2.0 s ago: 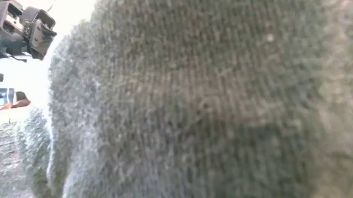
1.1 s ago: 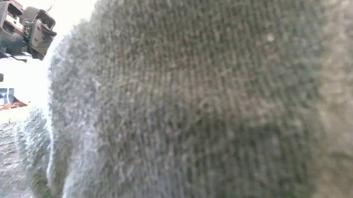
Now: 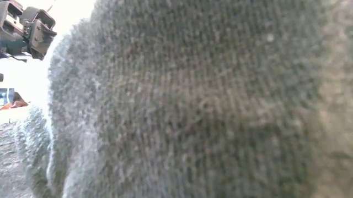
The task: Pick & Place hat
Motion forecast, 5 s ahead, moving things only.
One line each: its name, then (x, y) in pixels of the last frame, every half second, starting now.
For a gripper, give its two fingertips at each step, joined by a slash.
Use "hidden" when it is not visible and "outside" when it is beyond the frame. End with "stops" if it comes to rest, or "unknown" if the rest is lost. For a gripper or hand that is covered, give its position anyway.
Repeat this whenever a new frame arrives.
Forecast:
robot's left gripper: (84, 49)/(78, 43) (84, 49)/(78, 43) outside (82, 13)/(79, 4) (98, 35)/(97, 26) (111, 25)/(114, 19) (127, 33)/(130, 29) (134, 41)/(137, 38) (134, 43)/(137, 41) stops
robot's right gripper: (282, 44)/(282, 44) (281, 24)/(281, 24) outside (278, 15)/(278, 15) (263, 35)/(263, 40) (272, 70)/(288, 75) (265, 96)/(281, 99) (264, 104)/(280, 105) (266, 107)/(282, 108) (266, 118)/(282, 119) (273, 113)/(274, 113)

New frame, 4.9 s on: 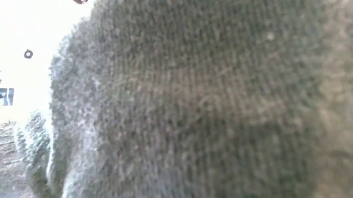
olive green baseball cap: (193, 105) (193, 105) (193, 105) (193, 105) (193, 105) (193, 105) (193, 105) (193, 105) (193, 105) (199, 107) (205, 110)
robot's left gripper: (134, 46)/(137, 44) (136, 39)/(138, 36) (137, 34)/(140, 31) (137, 32)/(140, 29) (135, 34)/(138, 31) (131, 39)/(133, 36) (128, 29)/(130, 25) outside outside outside (17, 79)/(12, 49)
robot's right gripper: (272, 117)/(275, 117) (269, 68)/(269, 68) (247, 23)/(247, 23) (243, 30)/(243, 30) (238, 49)/(238, 49) (226, 68)/(232, 69) (227, 45)/(244, 49) (226, 7)/(235, 24) outside/(242, 11) (197, 17)/(256, 84) (201, 66)/(262, 121)

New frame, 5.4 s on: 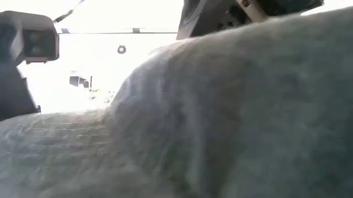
olive green baseball cap: (210, 113) (206, 96) (201, 92) (193, 109) (185, 127) (200, 60) (168, 12) (127, 22) (114, 47) (92, 55) (71, 62)
clear plastic bin: hidden hidden hidden hidden hidden (97, 105) (97, 105) (97, 105) (97, 105) (96, 105) (83, 102)
robot's left gripper: (30, 115)/(26, 94) (74, 97)/(75, 77) (30, 135)/(31, 118) (77, 116)/(80, 88) (107, 52)/(106, 38) outside outside outside (95, 25)/(95, 24) (67, 28)/(67, 27) (72, 16)/(72, 15)
robot's right gripper: (159, 69)/(211, 114) (156, 74)/(207, 117) (158, 87)/(212, 129) (167, 101)/(219, 139) (163, 88)/(212, 128) outside outside outside outside outside outside

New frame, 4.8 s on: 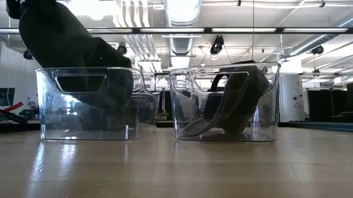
olive green baseball cap: (78, 59) (61, 67) (84, 52) (63, 72) (58, 90) (59, 96) stops
dark green baseball cap: (117, 112) (117, 112) (117, 112) (117, 112) (117, 112) (117, 112) (117, 112) (117, 112) (120, 113) (125, 114) (131, 111)
clear plastic bin: (95, 105) (65, 99) (62, 99) (64, 99) stops
robot's left gripper: (65, 28)/(65, 28) (57, 20)/(57, 19) outside (46, 11)/(46, 10) (66, 43)/(70, 36) (72, 8)/outside (66, 54)/(81, 47) (69, 88)/(83, 78) (81, 109)/(93, 100) (97, 105)/(103, 101) (107, 96)/(108, 95)
robot's right gripper: outside outside outside outside outside outside (195, 0)/(208, 14) (189, 20)/(201, 31) (189, 27)/(201, 36) (191, 29)/(204, 38) (194, 30)/(206, 38)

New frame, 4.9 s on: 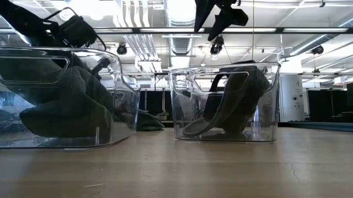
olive green baseball cap: (60, 98) (60, 98) (41, 98) (41, 98) (43, 104) stops
dark green baseball cap: (130, 114) (138, 99) (128, 31) (62, 37) (45, 54) (40, 67) (40, 72) stops
clear plastic bin: (65, 98) (65, 98) (55, 95) stops
robot's left gripper: (107, 97)/(107, 97) (122, 67)/(122, 66) (109, 0)/outside outside (60, 4)/(61, 3) (67, 51)/(71, 49) (72, 2)/outside (111, 50)/(118, 47) (120, 89)/(115, 90) (121, 106)/(115, 106) (118, 117)/(116, 118)
robot's right gripper: (193, 30)/(205, 39) (201, 25)/(213, 33) (207, 23)/(218, 31) (207, 21)/(219, 29) (207, 21)/(218, 29) (206, 15)/(217, 24) (196, 6)/(207, 18) (196, 8)/(206, 20) (196, 8)/(207, 20) (197, 9)/(208, 21) (200, 12)/(211, 24)

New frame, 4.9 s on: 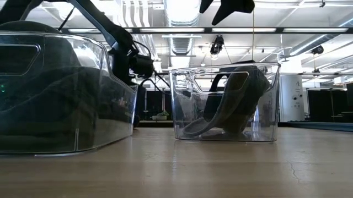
olive green baseball cap: (43, 106) (43, 106) (43, 106) (43, 106) (43, 106) (43, 106) (43, 106) (43, 106) (50, 106) (82, 107) (115, 108)
dark green baseball cap: (40, 74) (40, 74) (40, 74) (40, 74) (40, 74) (40, 74) (40, 74) (40, 74) (45, 75) (74, 82) (102, 90)
dark blue baseball cap: (117, 113) (130, 100) (150, 44) (178, 18) (192, 10) (201, 7) (207, 14) (207, 30) (207, 74) (233, 76) (260, 77)
charcoal gray baseball cap: (232, 101) (232, 101) (232, 101) (232, 101) (232, 101) (232, 101) (232, 101) (231, 102) (238, 104) (276, 104) (314, 105)
clear plastic bin: (55, 95) (55, 95) (55, 95) (55, 95) (55, 95) (55, 95) (55, 95) (55, 95) (59, 95) (79, 95) (98, 95)
clear plastic bin: (225, 103) (225, 103) (225, 103) (225, 103) (225, 103) (225, 103) (225, 103) (225, 103) (229, 102) (260, 103) (290, 103)
robot's left gripper: (119, 117)/(115, 118) (125, 104)/(125, 104) (151, 30)/(151, 30) outside outside outside outside outside outside (96, 51)/(91, 30) (140, 74)/(138, 61)
robot's right gripper: (198, 11)/(209, 23) (201, 12)/(211, 24) (203, 5)/(215, 14) outside outside outside outside (204, 1)/(205, 1) (206, 65)/(206, 66) (255, 77)/(258, 78) (268, 58)/(276, 61)

